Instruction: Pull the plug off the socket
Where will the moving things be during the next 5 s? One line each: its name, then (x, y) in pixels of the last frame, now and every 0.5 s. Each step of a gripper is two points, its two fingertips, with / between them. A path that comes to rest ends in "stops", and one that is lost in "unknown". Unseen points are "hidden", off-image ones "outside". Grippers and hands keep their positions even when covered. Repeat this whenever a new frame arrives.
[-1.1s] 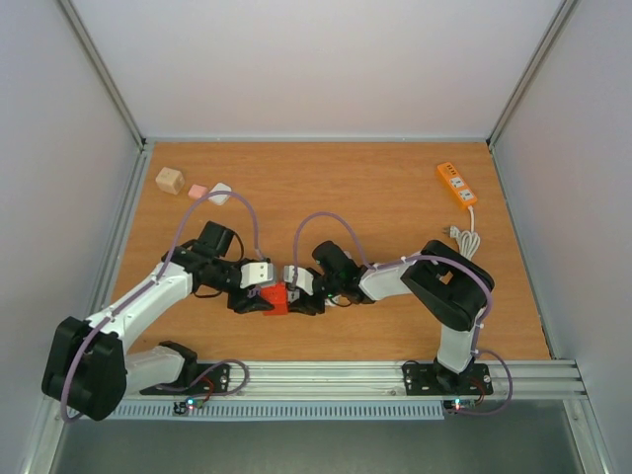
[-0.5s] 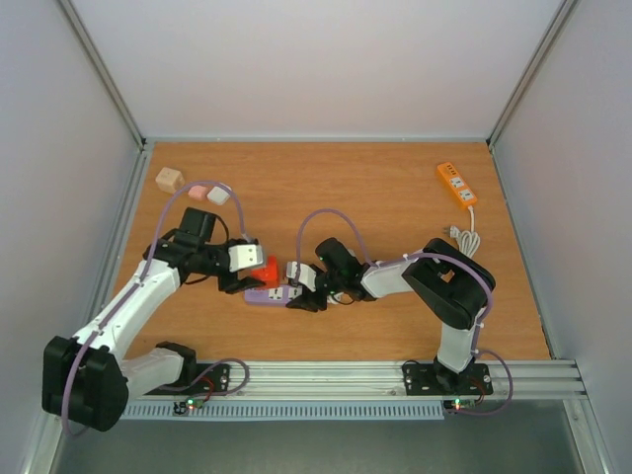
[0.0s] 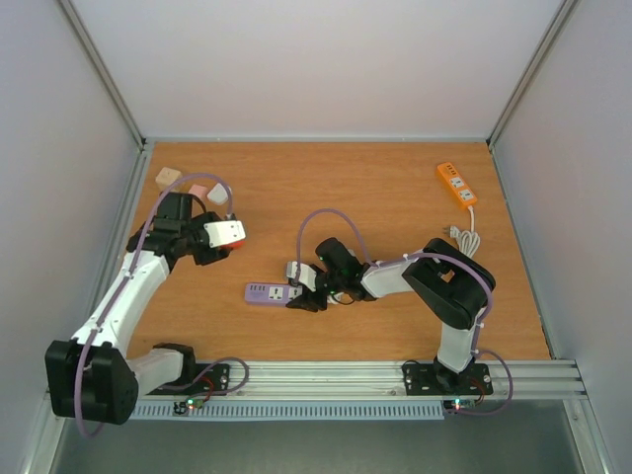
red cube plug: (231, 235) hidden (175, 212) (172, 215) (172, 219) hidden (175, 237) stops
purple power strip: (280, 294) (280, 294) (280, 294) (280, 294) (280, 294) (280, 294) (280, 294) (280, 293) (282, 278) (308, 246) (355, 218)
robot's left gripper: (225, 225)/(232, 248) (193, 207)/(197, 230) (182, 202)/(183, 223) (180, 207)/(179, 227) (178, 210)/(179, 232) (180, 210)/(183, 239) (186, 201)/(197, 235) (199, 195)/(222, 225) (203, 204)/(231, 229) stops
robot's right gripper: (289, 306)/(286, 287) (290, 306)/(286, 287) (290, 305)/(286, 287) (290, 305)/(286, 287) (289, 305)/(286, 286) (289, 304)/(286, 286) (291, 307)/(288, 286) (291, 306)/(287, 277) (288, 294)/(287, 274) (309, 263)/(314, 247) (354, 233)/(364, 221)

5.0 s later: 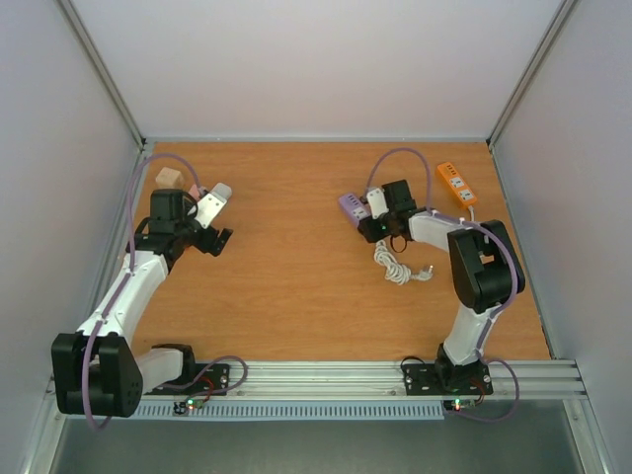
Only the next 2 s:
purple power strip: (359, 215) (394, 206) (418, 199) stops
robot's left gripper: (204, 210)/(232, 232) (204, 210)/(233, 233) (205, 211)/(234, 233) (210, 193)/(239, 215) (189, 165)/(222, 179)
robot's right gripper: (360, 231)/(370, 219) (397, 220)/(410, 210) (412, 206)/(430, 196) (406, 183)/(433, 168) (401, 166)/(428, 149)

